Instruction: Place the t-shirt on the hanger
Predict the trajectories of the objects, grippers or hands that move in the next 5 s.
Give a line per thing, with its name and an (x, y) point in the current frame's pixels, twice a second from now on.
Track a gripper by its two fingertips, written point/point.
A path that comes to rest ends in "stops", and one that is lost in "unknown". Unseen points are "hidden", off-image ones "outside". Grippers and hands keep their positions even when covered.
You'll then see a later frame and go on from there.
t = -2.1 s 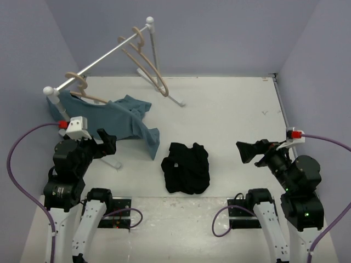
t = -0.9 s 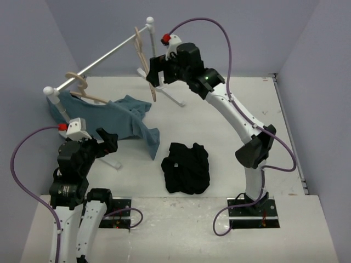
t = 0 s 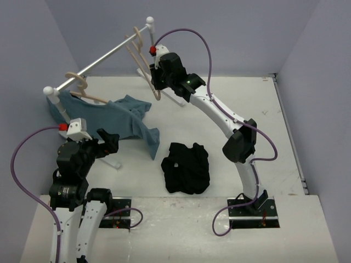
beige hanger: (143, 64) (158, 69) (187, 78) (216, 88) (240, 93) (236, 108) (233, 116) (229, 119) (225, 122) (235, 123) (254, 121)
black t-shirt: (186, 168) (186, 168) (186, 168) (186, 168) (186, 168) (186, 168) (186, 168) (186, 168) (187, 166) (184, 154) (178, 137)
robot's left gripper: (98, 139)/(118, 135) (98, 139)/(118, 135) (102, 135)/(122, 137) (121, 136)/(138, 141) (134, 147)/(151, 152) (166, 174)/(177, 180) (170, 169)/(180, 173) (168, 167)/(174, 169) (170, 167)/(170, 167) (171, 110)/(172, 111) (187, 104)/(187, 104)
robot's right gripper: (152, 82)/(156, 80) (154, 81)/(155, 81) (158, 73)/(159, 73) (196, 97)/(197, 97) (251, 116)/(252, 116) (248, 125)/(249, 125) (244, 133)/(245, 132) (240, 133)/(241, 133) (238, 135)/(239, 135) (251, 146)/(251, 145) (269, 147)/(270, 147)

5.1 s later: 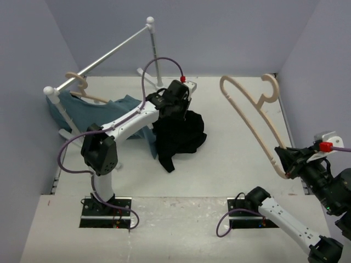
beige hanger: (256, 121) (289, 116) (284, 115) (271, 116) (267, 118) (263, 119) (261, 121) (260, 122) (257, 124) (252, 126) (250, 128)
black t-shirt: (178, 135) (195, 138) (199, 140) (200, 142) (199, 149) (199, 156) (199, 157) (199, 157) (197, 152) (193, 143) (192, 140)
robot's left gripper: (184, 117)/(184, 117) (231, 110)/(235, 113) (182, 127)/(196, 138) (187, 139)/(187, 139) (199, 185)/(199, 185) (197, 168)/(210, 181) (219, 153)/(226, 162) (222, 151)/(227, 157) (222, 151)/(222, 152) (203, 121)/(203, 121) (201, 121)/(206, 123)
robot's right gripper: (278, 146)/(279, 146) (304, 146)/(306, 146) (293, 146)/(294, 146) (285, 145)/(286, 145) (279, 144)/(280, 144) (275, 143)/(276, 143) (280, 143)/(281, 143) (273, 146)/(274, 146) (270, 146)/(271, 146) (265, 145)/(266, 145) (261, 147)/(262, 147)

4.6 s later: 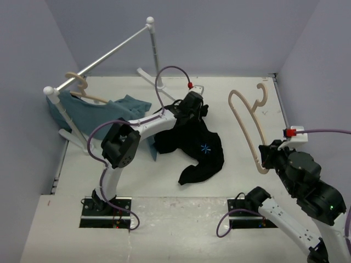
beige hanger: (251, 127) (249, 128) (243, 131) (233, 133) (221, 133) (209, 127) (204, 120) (201, 113) (200, 112) (197, 117) (194, 126)
black t-shirt: (191, 141) (192, 140) (192, 140) (191, 139) (189, 137) (186, 133) (183, 127) (183, 123) (182, 124) (178, 126) (177, 132)
robot's left gripper: (197, 117)/(197, 117) (201, 121)/(206, 123) (204, 122)/(204, 122) (194, 108)/(194, 108) (197, 113)/(197, 113) (199, 105)/(200, 105) (198, 108)/(198, 108) (196, 111)/(196, 111) (201, 117)/(201, 118) (158, 89)/(180, 106) (168, 81)/(179, 112)
robot's right gripper: (261, 145)/(262, 145) (261, 148)/(262, 148) (258, 149)/(259, 149) (241, 148)/(241, 148) (233, 146)/(234, 146) (218, 142)/(219, 142) (212, 136)/(212, 135) (216, 126)/(217, 125) (215, 132)/(215, 132) (215, 136)/(216, 135) (215, 143)/(215, 142)

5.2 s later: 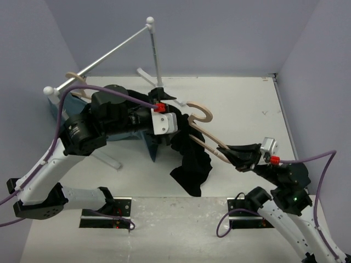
beige hanger: (193, 131) (190, 141) (190, 140) (192, 131) (192, 123) (197, 120) (192, 116) (189, 123) (183, 134) (189, 130) (196, 129)
black t-shirt: (177, 138) (180, 150) (180, 151) (179, 150) (178, 148) (180, 149) (179, 148) (184, 147) (189, 144) (191, 142) (194, 142)
robot's left gripper: (176, 100)/(180, 130) (171, 136)/(171, 137) (177, 142)/(176, 143) (177, 132)/(177, 133) (183, 125)/(183, 126) (189, 122)/(189, 123) (184, 118)/(184, 118) (179, 122)/(180, 122) (173, 135)/(174, 136) (184, 139)/(184, 140) (187, 128)/(187, 129)
robot's right gripper: (218, 146)/(219, 145) (218, 153)/(219, 152) (220, 156)/(221, 155) (230, 141)/(242, 136) (201, 142)/(205, 141) (189, 141)/(197, 140) (199, 139)/(210, 141) (225, 130)/(230, 132) (241, 114)/(242, 114) (235, 111)/(236, 111) (233, 111)/(249, 111)

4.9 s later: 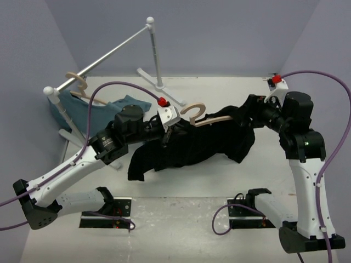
beige hanger: (195, 127) (202, 141) (208, 146) (218, 141) (223, 134) (226, 131) (226, 135) (224, 139) (218, 141) (214, 132) (208, 125)
black t-shirt: (194, 141) (195, 151) (200, 153) (207, 149) (208, 147) (208, 145) (207, 146) (207, 148) (208, 154) (206, 151) (196, 142)
robot's left gripper: (187, 130)/(187, 131) (194, 141)/(194, 142) (200, 132)/(200, 147) (142, 119)/(159, 133) (155, 119)/(155, 119) (125, 120)/(126, 120) (121, 122)/(121, 122) (162, 100)/(175, 117) (225, 131)/(224, 141) (225, 119)/(225, 119) (219, 110)/(219, 111)
robot's right gripper: (231, 113)/(246, 113) (217, 127)/(222, 114) (207, 122)/(207, 121) (224, 112)/(225, 111) (231, 111)/(231, 111) (242, 109)/(242, 108) (242, 122)/(243, 122) (231, 122)/(232, 121) (224, 125)/(224, 124) (223, 144)/(229, 122) (228, 141)/(236, 124)

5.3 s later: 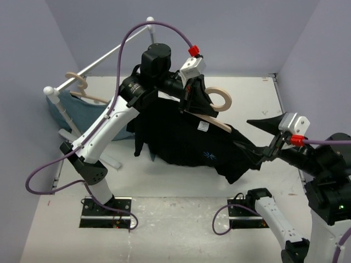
beige hanger: (206, 121) (216, 112) (227, 102) (184, 87) (153, 68) (135, 56) (130, 59) (131, 64) stops
black t-shirt: (191, 138) (201, 130) (212, 122) (184, 114) (161, 101) (145, 91) (141, 92) (141, 95) stops
robot's left gripper: (217, 114)/(217, 114) (216, 110)/(216, 110) (156, 62)/(176, 72) (111, 117)/(132, 125) (92, 134)/(115, 136) (95, 134)/(117, 136) (99, 133)/(122, 136) (101, 132)/(123, 135) (90, 135)/(113, 132) (88, 136)/(110, 132) (91, 136)/(113, 133)
robot's right gripper: (235, 139)/(247, 120) (227, 133)/(228, 131) (244, 123)/(246, 122) (205, 103)/(206, 102) (166, 98)/(167, 97) (148, 71)/(149, 71) (141, 75)/(142, 74) (145, 83)/(149, 80) (204, 96)/(225, 90) (254, 136)/(277, 138) (253, 140)/(276, 143)

